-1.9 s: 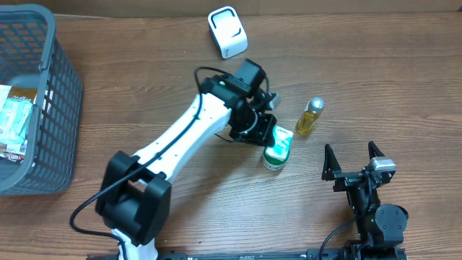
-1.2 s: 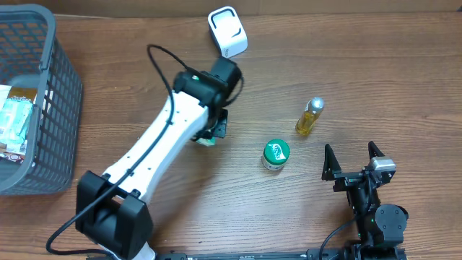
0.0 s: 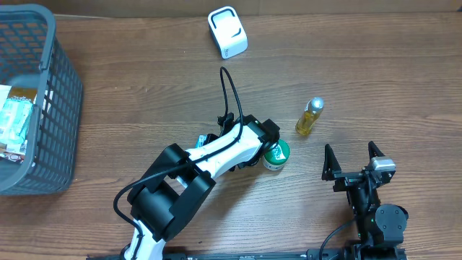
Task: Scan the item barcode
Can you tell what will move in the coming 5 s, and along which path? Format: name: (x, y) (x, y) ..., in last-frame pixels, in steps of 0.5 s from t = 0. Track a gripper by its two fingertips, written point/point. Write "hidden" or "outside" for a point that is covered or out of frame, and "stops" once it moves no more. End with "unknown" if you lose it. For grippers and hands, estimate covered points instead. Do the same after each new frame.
small teal tissue pack: (204, 147) (204, 148) hidden (203, 153) (203, 153) (203, 153) (203, 153) (203, 153) (206, 152) (213, 147) (219, 142)
robot's left gripper: (199, 152)/(200, 153) (199, 155)/(205, 157) (201, 141)/(220, 149) (194, 141)/(227, 150) (197, 134)/(232, 140) (188, 146)/(222, 148) (192, 151)/(218, 151) (196, 150)/(215, 150) (199, 155)/(209, 155) (195, 157)/(213, 157) (206, 152)/(215, 152)

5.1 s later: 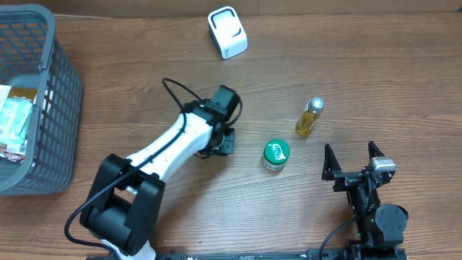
small teal tissue pack: (220, 141) hidden hidden hidden hidden (247, 152) stops
robot's left gripper: (213, 148)/(221, 149) (233, 157)/(241, 157) (239, 155)/(247, 154) (242, 157)/(251, 157) (237, 158)/(255, 157) (219, 111)/(243, 112) (63, 21)/(108, 15) outside/(4, 35) outside/(12, 87) outside/(31, 110) (3, 129)/(40, 120)

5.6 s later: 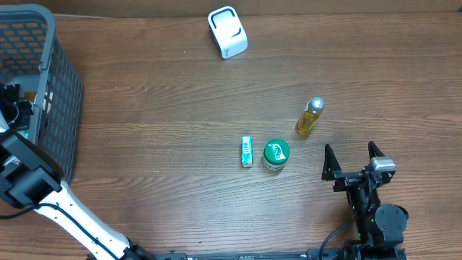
teal wipes packet: (14, 121) (14, 121) (5, 69) hidden hidden hidden (191, 91) (195, 101) (198, 114) (182, 123) (200, 125)
brown and beige snack pouch: (12, 123) (13, 124) (12, 71) (3, 55) (73, 71) (143, 86) (202, 99) (213, 100) (207, 106) (183, 123) (179, 122)
robot's left gripper: (10, 133)/(46, 125) (22, 132)/(35, 128) outside/(12, 71) outside (82, 57)/(97, 55) (171, 81)/(185, 83) (185, 87)/(198, 89) (195, 91)/(205, 93) (198, 112)/(206, 114) (171, 119)/(178, 120) (206, 122)/(214, 123)

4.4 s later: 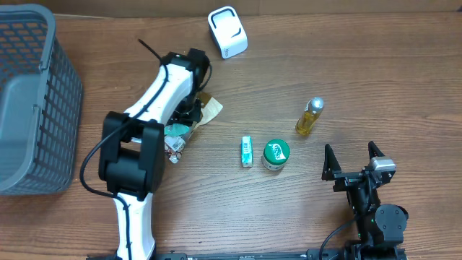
teal wipes packet: (178, 124) (197, 119) (210, 148) (214, 144) stops
brown and beige snack pouch: (183, 123) (181, 123) (173, 117) (177, 120) (179, 121) (179, 123) (178, 132) stops
robot's left gripper: (172, 124)/(180, 125) (198, 114)/(206, 115) (201, 137)/(223, 141) (198, 117)/(205, 119) (171, 116)/(182, 116) (165, 124)/(185, 125) (155, 117)/(188, 118) (168, 127)/(176, 127) (163, 107)/(175, 107) (203, 129)/(213, 131) (209, 144)/(216, 145)

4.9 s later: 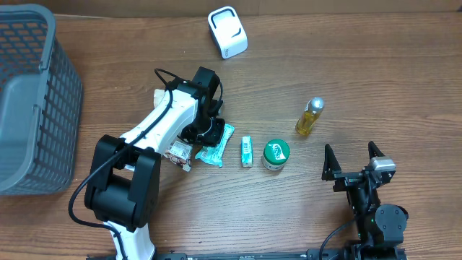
robot's left gripper: (209, 144)/(215, 145) (207, 146)/(213, 147) (201, 142)/(209, 143) (199, 137)/(209, 138) (203, 146)/(210, 146) (197, 153)/(210, 155) (199, 138)/(214, 139) (206, 147)/(219, 148) (194, 123)/(213, 124) (136, 127)/(156, 123) (135, 155)/(151, 151)

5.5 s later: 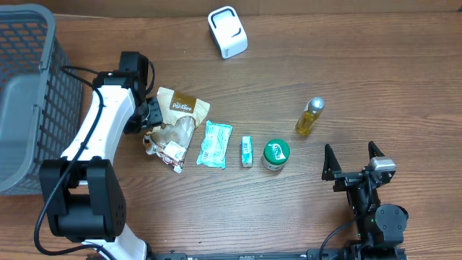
brown and beige snack pouch: (175, 129) (170, 134) stops
robot's left gripper: (138, 129)/(154, 124) (143, 149)/(155, 146) (108, 104)/(139, 93) (101, 105)/(136, 92) stops
robot's right gripper: (329, 146)/(368, 143) (329, 146)/(368, 143) (329, 146)/(368, 143) (329, 146)/(368, 143) (329, 146)/(368, 143) (329, 146)/(368, 143) (329, 146)/(368, 143) (331, 144)/(371, 139) (342, 146)/(387, 140) (351, 133)/(397, 133) (308, 112)/(337, 120)

